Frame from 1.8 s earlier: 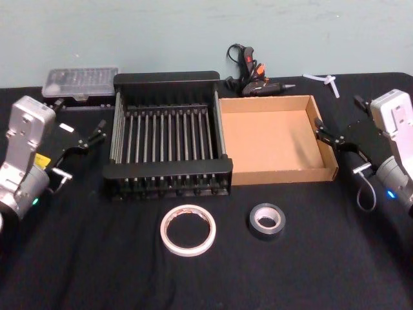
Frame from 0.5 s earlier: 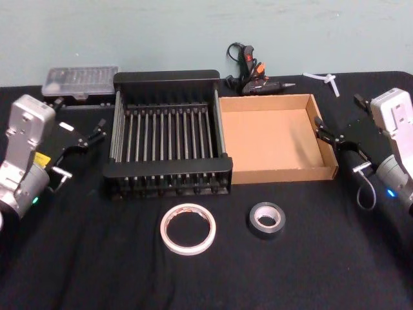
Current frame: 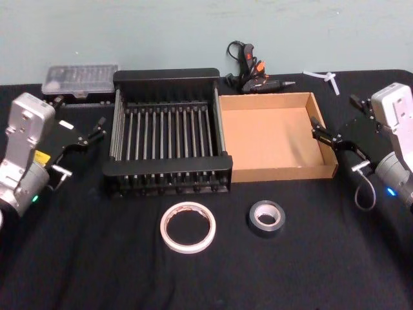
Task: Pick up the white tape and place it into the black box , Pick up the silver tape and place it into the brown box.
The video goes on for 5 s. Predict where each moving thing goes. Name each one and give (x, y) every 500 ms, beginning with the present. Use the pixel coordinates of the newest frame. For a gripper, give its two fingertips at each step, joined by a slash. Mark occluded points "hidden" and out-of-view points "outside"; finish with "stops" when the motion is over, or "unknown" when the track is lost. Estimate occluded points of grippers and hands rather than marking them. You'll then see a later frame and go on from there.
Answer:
robot's right gripper: (317, 119)/(354, 100) (298, 136)/(333, 117) (278, 158)/(312, 139) (269, 185)/(301, 164) (270, 204)/(302, 184) (271, 211)/(303, 190) (270, 214)/(302, 194) (269, 214)/(300, 194) (268, 212)/(299, 193) (268, 213)/(299, 193) (270, 211)/(296, 195)

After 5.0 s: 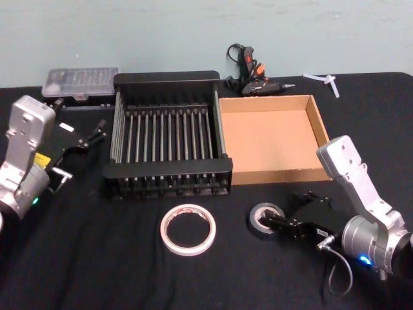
silver tape roll: (267, 220) (269, 219) (272, 218) (274, 208) (276, 187) (280, 163) (288, 134) (287, 125) (281, 129) (277, 135) (276, 138)
robot's right gripper: (270, 211)/(296, 195) (278, 206)/(289, 199) (283, 205)/(287, 202) (281, 202)/(285, 199) (279, 184)/(284, 181) (291, 150)/(297, 147) (302, 121)/(307, 118) (298, 109)/(303, 107) (289, 116)/(294, 114) (286, 121)/(290, 118) (282, 122)/(293, 117)

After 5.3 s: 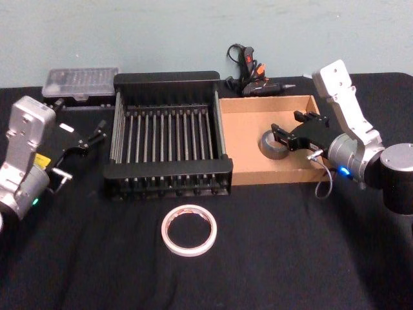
robot's right gripper: (277, 124)/(297, 114) (272, 127)/(303, 112) (273, 124)/(305, 109) (271, 133)/(303, 115) (268, 159)/(299, 139) (249, 187)/(277, 163) (228, 193)/(254, 168) (214, 204)/(239, 177) (203, 210)/(227, 183) (194, 217)/(218, 189) (191, 220)/(215, 191)

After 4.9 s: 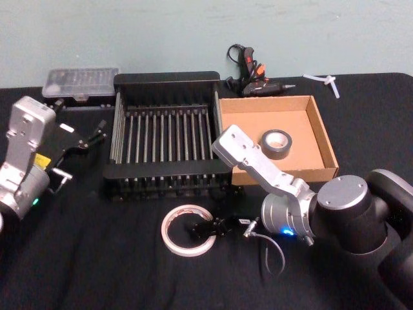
white tape roll: (188, 229) (188, 229) (188, 229) (188, 229) (188, 229) (190, 231) (190, 230) (190, 228) (188, 220) (191, 193) (196, 155)
robot's right gripper: (192, 220)/(215, 191) (190, 223)/(213, 194) (190, 225)/(213, 196) (191, 225)/(214, 197) (192, 222)/(211, 199) (199, 215)/(206, 205) (202, 212)/(205, 209) (201, 204)/(204, 201) (200, 194)/(203, 190) (204, 167)/(207, 164) (211, 130)/(214, 127)

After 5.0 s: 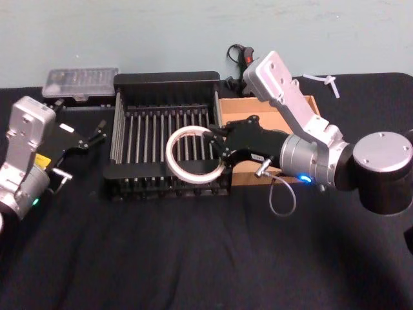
white tape roll: (196, 155) (198, 129) (193, 119) (187, 123) (186, 132) (185, 141) stops
robot's right gripper: (211, 130)/(214, 127) (214, 105)/(217, 101) (209, 98)/(213, 95) (199, 105)/(202, 102) (195, 110)/(198, 107) (193, 111)/(199, 105) (186, 116)/(204, 99) (182, 119)/(208, 94) (202, 103)/(231, 78) (246, 112)/(278, 87) (277, 126)/(311, 101)

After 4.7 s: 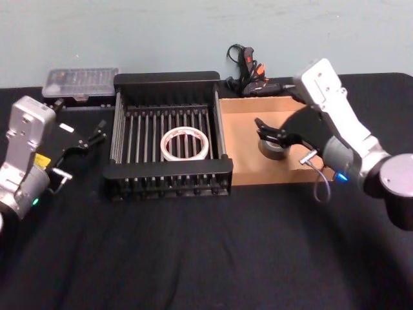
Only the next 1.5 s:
robot's right gripper: (261, 117)/(295, 93) (282, 131)/(316, 104) stops

